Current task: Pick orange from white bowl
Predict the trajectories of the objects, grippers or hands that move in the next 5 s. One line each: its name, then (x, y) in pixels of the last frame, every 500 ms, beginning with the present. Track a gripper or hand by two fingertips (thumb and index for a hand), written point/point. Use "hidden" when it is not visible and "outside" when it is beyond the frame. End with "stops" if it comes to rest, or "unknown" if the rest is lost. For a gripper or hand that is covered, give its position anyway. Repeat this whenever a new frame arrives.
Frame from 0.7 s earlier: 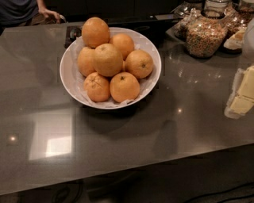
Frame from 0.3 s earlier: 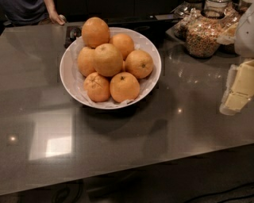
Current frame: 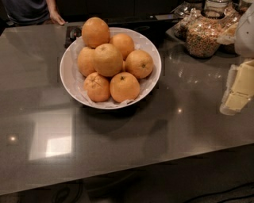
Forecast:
robot gripper: (227, 112)/(218, 41) (211, 101)/(199, 25) (199, 92)/(183, 14) (184, 85)/(167, 6) (160, 77)/(144, 1) (148, 76)/(131, 7) (137, 75)/(117, 13) (128, 73)/(107, 17) (123, 72)/(103, 23) (121, 71)/(102, 29) (119, 70)/(102, 33)
human hand on the left: outside (25, 25)/(20, 31) (26, 29)/(19, 34) (26, 33)/(18, 36) (26, 33)/(18, 36) (26, 33)/(18, 36) (26, 33)/(18, 36) (31, 29)/(22, 35) (55, 20)/(46, 31) (76, 19)/(67, 28) (76, 23)/(68, 29)
human hand on the right: (63, 25)/(65, 23) (82, 18)/(81, 21) (92, 18)/(94, 21) (94, 20)/(101, 21) (93, 20)/(101, 22) (92, 20)/(100, 22) (92, 21)/(100, 22) outside outside (147, 15)/(160, 16) (147, 15)/(160, 16)

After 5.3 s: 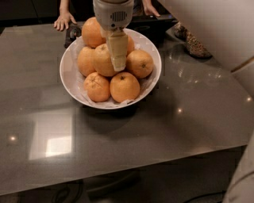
large yellowish orange: (108, 60) (108, 60) (108, 60) (108, 60) (109, 60) (109, 61) (109, 60) (109, 59) (109, 55) stops
robot gripper: (119, 69)/(103, 35) (118, 72)/(102, 38) (118, 75)/(103, 42) (119, 77)/(105, 45) (119, 77)/(107, 47) (119, 77)/(107, 49) (118, 76)/(108, 49) (119, 74)/(108, 48) (119, 71)/(110, 44) (120, 71)/(110, 43) (121, 71)/(110, 41)
human hand on the left: (76, 23)/(67, 29) (83, 29)/(75, 33) (86, 31)/(79, 35) (86, 31)/(81, 36) (87, 31)/(81, 35) (87, 31)/(81, 35) (86, 30)/(79, 35) (85, 30)/(77, 35) (84, 28)/(74, 34) (84, 28)/(76, 35) (85, 29)/(78, 36)
human hand on the right: (147, 15)/(160, 16) (156, 17)/(166, 19) outside outside (158, 18)/(168, 19) (158, 18)/(168, 19) (159, 18)/(168, 19) stops

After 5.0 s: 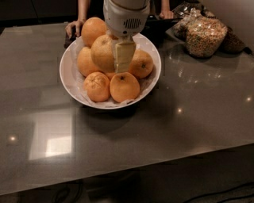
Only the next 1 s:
robot gripper: (121, 71)/(110, 41) (120, 75)/(107, 41) (120, 79)/(106, 41)

